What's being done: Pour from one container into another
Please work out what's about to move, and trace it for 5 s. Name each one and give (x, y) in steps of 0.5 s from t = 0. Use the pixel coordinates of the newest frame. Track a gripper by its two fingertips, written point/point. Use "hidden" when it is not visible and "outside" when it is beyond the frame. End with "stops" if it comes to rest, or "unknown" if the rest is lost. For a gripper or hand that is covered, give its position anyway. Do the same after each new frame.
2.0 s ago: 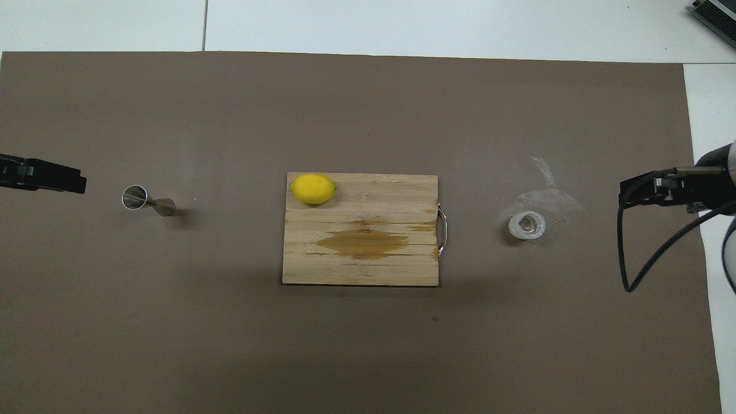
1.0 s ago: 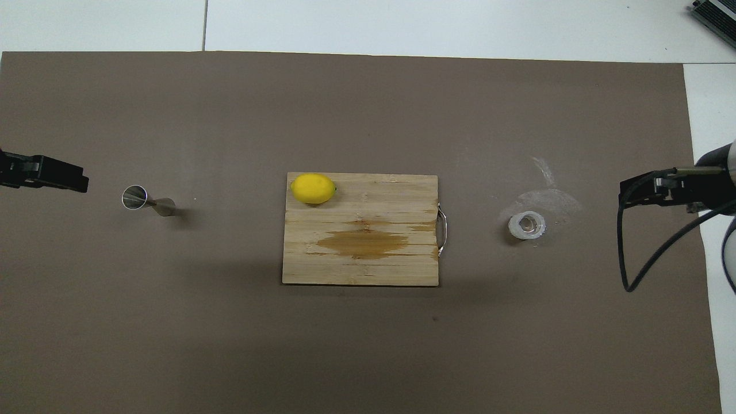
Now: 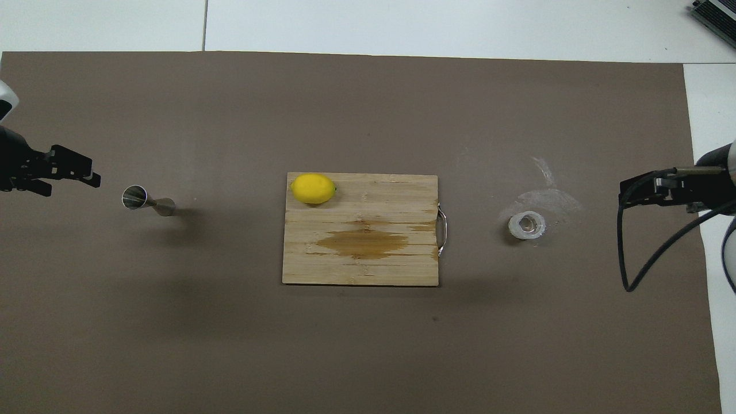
robot's left gripper: (96, 181)/(49, 190) (113, 174)/(78, 205) (97, 169)/(81, 214) (114, 169)/(107, 214) (130, 173)/(125, 216) (136, 176)/(131, 218) (140, 179)/(136, 221) (141, 180)/(138, 222) stops

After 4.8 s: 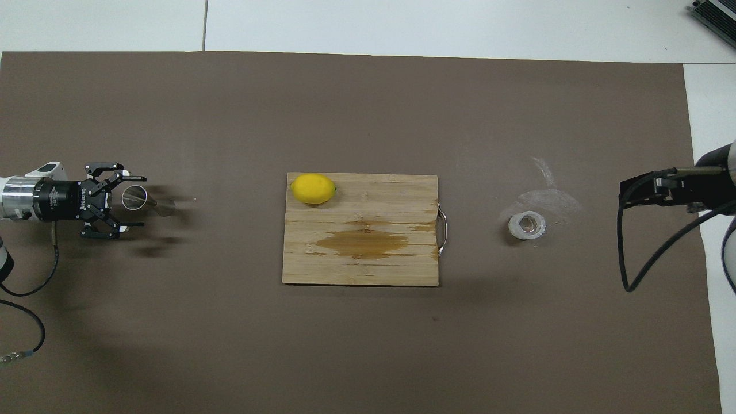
steel jigger: (147, 201) (147, 203) (147, 200) (149, 186) (176, 173) (242, 174) (303, 180) (342, 201) (351, 210) (360, 218) (363, 221)
robot's left gripper: (143, 180)/(141, 222) (148, 187)/(147, 214) (149, 188)/(148, 209) (149, 170)/(148, 191) (174, 157)/(173, 180) (247, 157)/(249, 180) (311, 161)/(315, 183) (348, 187)/(354, 209) (361, 199)/(367, 219) (364, 204)/(371, 224) (368, 208)/(374, 227)

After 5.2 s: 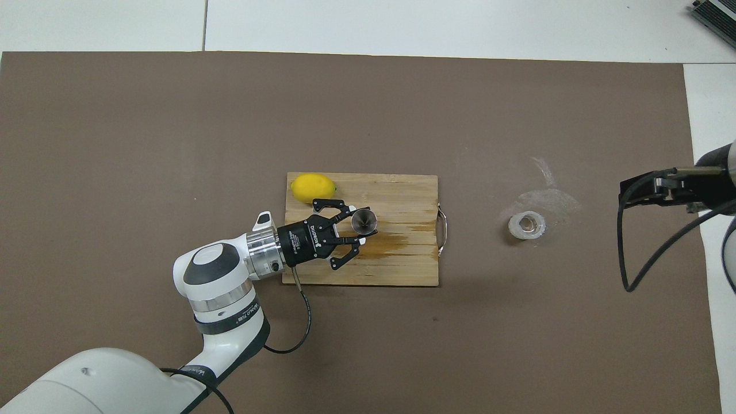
robot's left gripper: (368, 208)/(374, 227) (367, 206)/(375, 231) (359, 199)/(373, 241) (354, 194)/(368, 236) (349, 203)/(357, 248) (331, 197)/(330, 244) (279, 186)/(266, 233) (230, 170)/(208, 218) (192, 158)/(159, 199) (146, 143)/(104, 172) (111, 130)/(57, 137)

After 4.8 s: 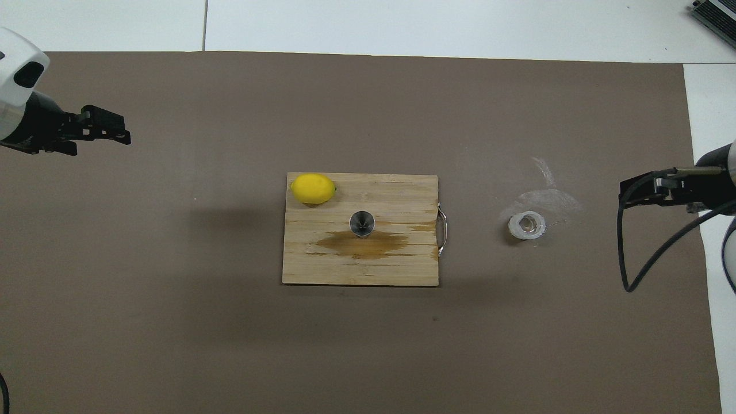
robot's left gripper: (124, 137)/(73, 147) (87, 133)/(28, 137) (86, 155)/(23, 157) (96, 175)/(34, 176) (109, 176)/(47, 174) (100, 174)/(37, 174) (98, 173)/(35, 173) (96, 172)/(33, 171) (73, 169)/(10, 165) (81, 168)/(18, 164) (74, 167)/(11, 163)
robot's right gripper: (688, 205)/(624, 201) (688, 205)/(624, 201) (688, 205)/(624, 201) (688, 205)/(624, 201) (688, 205)/(624, 201) (680, 198)/(618, 204) (636, 182)/(593, 213) (580, 195)/(562, 235) (557, 200)/(554, 241) (543, 211)/(543, 251) (529, 211)/(530, 251)

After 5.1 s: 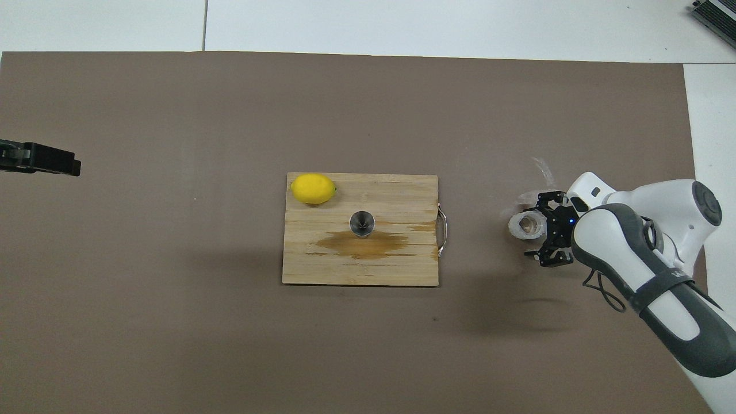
small translucent plastic cup: (527, 225) (527, 225) (525, 226) (511, 221) (476, 207) (434, 201) (404, 201) (393, 209) hidden hidden hidden
robot's left gripper: (74, 167)/(11, 163) (76, 167)/(12, 163) (68, 169)/(5, 166) (69, 173)/(5, 169) (71, 180)/(7, 175) (70, 181)/(5, 176) (69, 181)/(4, 176) (70, 182)/(5, 177) (86, 189)/(23, 184) (96, 192)/(34, 185) (104, 192)/(43, 184)
robot's right gripper: (526, 212)/(528, 251) (521, 212)/(522, 250) (518, 216)/(519, 244) (509, 212)/(509, 234) (473, 197)/(471, 221) (434, 188)/(430, 213) (406, 187)/(400, 213) (400, 193)/(395, 219) (394, 197)/(391, 223) (393, 195)/(390, 222) (395, 190)/(393, 216)

